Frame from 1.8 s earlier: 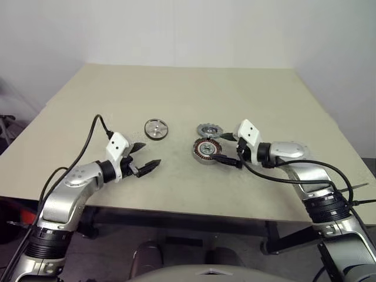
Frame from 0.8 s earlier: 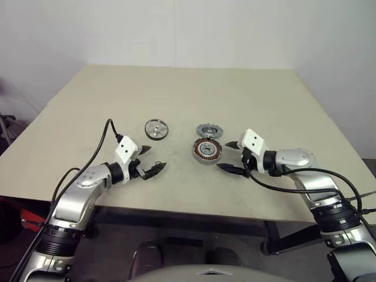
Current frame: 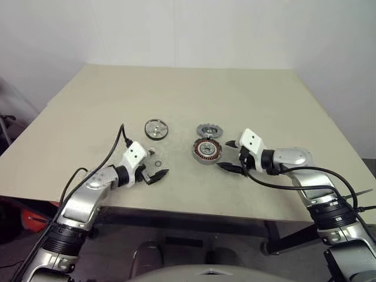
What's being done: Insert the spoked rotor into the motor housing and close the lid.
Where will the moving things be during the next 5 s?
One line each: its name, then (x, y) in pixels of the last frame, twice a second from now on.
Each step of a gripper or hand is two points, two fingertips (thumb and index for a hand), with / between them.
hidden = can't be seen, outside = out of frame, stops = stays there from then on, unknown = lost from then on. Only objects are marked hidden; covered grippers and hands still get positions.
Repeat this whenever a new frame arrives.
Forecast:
small metal ring: (158, 163) (158, 163) (159, 164) (160, 164) (162, 164) (169, 160) (187, 149) (205, 139) (210, 142) (212, 146) (216, 149)
spoked metal rotor: (156, 129) (157, 130) (158, 130) (158, 130) (158, 130) (158, 130) (158, 130) (158, 130) (160, 129) (162, 129) (164, 129)
gray round motor lid: (210, 130) (210, 131) (211, 131) (211, 132) (211, 132) (211, 132) (212, 132) (212, 132) (214, 132) (216, 132) (217, 132)
left gripper: (154, 153)/(169, 169) (157, 162)/(170, 177) (158, 161)/(169, 173) (159, 160)/(168, 169) (159, 160)/(167, 167) (167, 156)/(173, 162) (184, 146)/(189, 152) (202, 136)/(206, 141) (207, 140)/(210, 144) (210, 142)/(212, 147) (213, 146)/(215, 150)
right gripper: (225, 143)/(216, 164) (224, 143)/(216, 164) (225, 141)/(217, 161) (226, 138)/(218, 157) (226, 137)/(218, 157) (228, 138)/(219, 158) (231, 142)/(222, 162) (234, 146)/(224, 166) (239, 146)/(228, 165) (242, 146)/(230, 165) (245, 146)/(231, 164)

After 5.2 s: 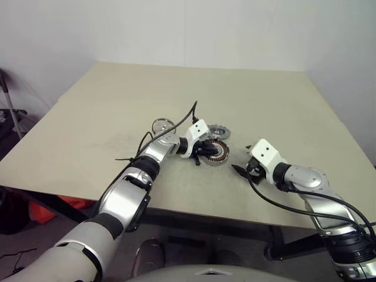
small metal ring: (218, 150) (220, 151) (216, 149) (217, 150) (215, 150) (213, 149) (212, 149) hidden hidden hidden (207, 148)
left gripper: (216, 147)/(219, 152) (218, 149)/(220, 152) (214, 144)/(217, 150) (215, 145)/(218, 152) (214, 140)/(219, 156) (192, 110)/(201, 120) (166, 135)/(177, 142) (164, 134)/(175, 141) (164, 136)/(176, 143) (162, 140)/(173, 147) (162, 142)/(173, 149)
right gripper: (245, 146)/(231, 164) (246, 149)/(231, 167) (246, 145)/(231, 163) (246, 145)/(231, 163) (246, 143)/(231, 162) (236, 131)/(222, 150) (215, 144)/(210, 150) (210, 145)/(208, 147) (208, 145)/(206, 147) (204, 145)/(202, 148) (210, 133)/(209, 136)

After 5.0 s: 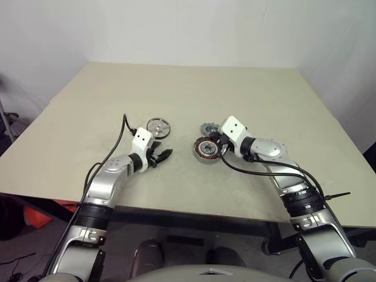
spoked metal rotor: (159, 128) (159, 128) (159, 128) (159, 128) (159, 128) (163, 127) (166, 126) (169, 125) (173, 127) (199, 125) (216, 142)
left gripper: (162, 142)/(173, 149) (158, 142)/(169, 149) (158, 142)/(169, 148) (155, 146)/(167, 152) (140, 139)/(145, 136) (151, 133)/(155, 132) (163, 126)/(165, 128) (169, 124)/(170, 128) (172, 126)/(173, 129) (195, 123)/(196, 127) (213, 140)/(213, 144)
right gripper: (210, 133)/(209, 136) (207, 142)/(204, 145) (208, 138)/(206, 141) (209, 134)/(207, 136) (210, 132)/(207, 135) (210, 132)/(208, 135) (210, 132)/(208, 135) (213, 133)/(211, 135) (226, 132)/(224, 135) (248, 135)/(247, 138) (250, 138)/(248, 141)

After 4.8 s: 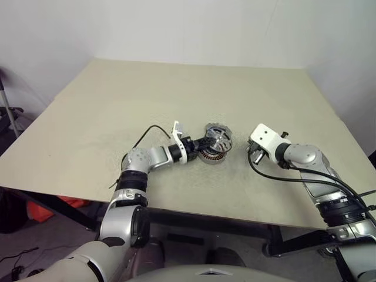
spoked metal rotor: (219, 140) (213, 145) (210, 147) (206, 149) (203, 152) stops
round motor housing with copper coils: (212, 151) (213, 151) (210, 152) (207, 154) stops
gray round motor lid: (219, 131) (219, 131) (223, 136) (227, 141) (230, 145) (229, 145) (231, 147) (232, 147) (232, 146) (231, 146) (227, 140)
left gripper: (214, 139)/(216, 142) (210, 142)/(210, 146) (197, 140)/(197, 143) (183, 137)/(183, 140) (173, 136)/(172, 139) (171, 139)/(171, 141) (171, 139)/(170, 142) stops
right gripper: (250, 140)/(248, 143) (251, 136)/(249, 138) (233, 142)/(231, 145) (215, 148)/(213, 151) (203, 149)/(201, 151) (207, 145)/(205, 148) (207, 136)/(205, 139) (207, 132)/(205, 135) (205, 138)/(203, 141) (212, 142)/(210, 144) (222, 138)/(220, 141)
human hand: outside outside outside outside outside (371, 136)/(364, 143) (367, 140)/(362, 147) (337, 130)/(334, 139) (294, 110)/(289, 122) (244, 115)/(234, 125) (219, 130)/(210, 135)

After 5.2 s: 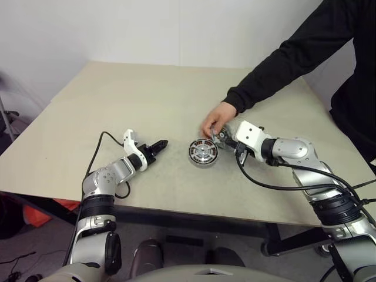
spoked metal rotor: (203, 151) (184, 134) (172, 127) (160, 120) (162, 120) (163, 120) (165, 120) (166, 119) (163, 115) (165, 114) (171, 109)
round motor housing with copper coils: (203, 153) (184, 135) (173, 129) (161, 123) (162, 123) (163, 122) (165, 122) (166, 121) (164, 118) (166, 116) (172, 110)
gray round motor lid: (223, 135) (199, 116) (192, 117) (184, 117) (185, 117) (186, 117) (188, 117) (188, 116) (179, 109) (179, 108) (184, 102)
left gripper: (168, 140)/(167, 143) (168, 140)/(167, 143) (164, 135)/(164, 138) (159, 130)/(160, 133) (152, 112)/(154, 115) (161, 112)/(159, 130) (165, 113)/(162, 129) (166, 113)/(164, 128) (163, 111)/(165, 125) (165, 110)/(166, 124) (169, 106)/(170, 119)
right gripper: (226, 139)/(224, 142) (226, 140)/(224, 142) (223, 141)/(221, 144) (221, 143)/(219, 145) (218, 142)/(216, 145) (224, 143)/(223, 146) (226, 142)/(224, 144) (226, 140)/(224, 143) stops
human hand: (214, 133)/(208, 136) (188, 113)/(183, 116) (260, 116)/(255, 120) (331, 119)/(327, 125) outside outside (372, 127)/(368, 134) (371, 128)/(366, 133) (374, 134)/(370, 139) stops

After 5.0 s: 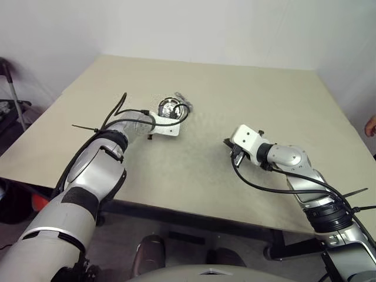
spoked metal rotor: (171, 109) (204, 122) (206, 145) (201, 146) (201, 147) (204, 137) (203, 139) (201, 139) (203, 139) (203, 139) (199, 139)
round motor housing with copper coils: (172, 110) (204, 123) (206, 147) (201, 148) (201, 150) (204, 139) (203, 141) (201, 141) (203, 141) (203, 142) (199, 141)
gray round motor lid: (184, 102) (224, 117) (226, 140) (225, 147) (227, 149) (227, 146) (229, 149) (227, 148) (230, 148) (231, 149) (227, 147)
left gripper: (169, 106)/(170, 119) (198, 116)/(197, 127) (199, 139)/(197, 150) (194, 141)/(193, 151) (194, 145)/(193, 153) (196, 140)/(194, 147) (195, 142)/(194, 149) (193, 140)/(191, 148) (189, 124)/(185, 139) (185, 124)/(183, 132) (177, 137)/(182, 142)
right gripper: (225, 139)/(223, 141) (244, 137)/(242, 140) (263, 141)/(261, 144) (257, 147)/(256, 150) (257, 153)/(256, 156) (258, 158)/(256, 161) (258, 159)/(256, 162) (256, 156)/(254, 159) (245, 141)/(243, 144) (233, 134)/(232, 137) (233, 139)/(234, 143)
human hand: (372, 132)/(368, 137) (369, 129)/(364, 135) (370, 130)/(365, 136) (369, 129)/(363, 136) (368, 129)/(362, 135) (369, 131)/(364, 137) (368, 130)/(363, 136) (367, 131)/(361, 136) (367, 131)/(362, 137) (367, 132)/(362, 137) (364, 130)/(357, 135)

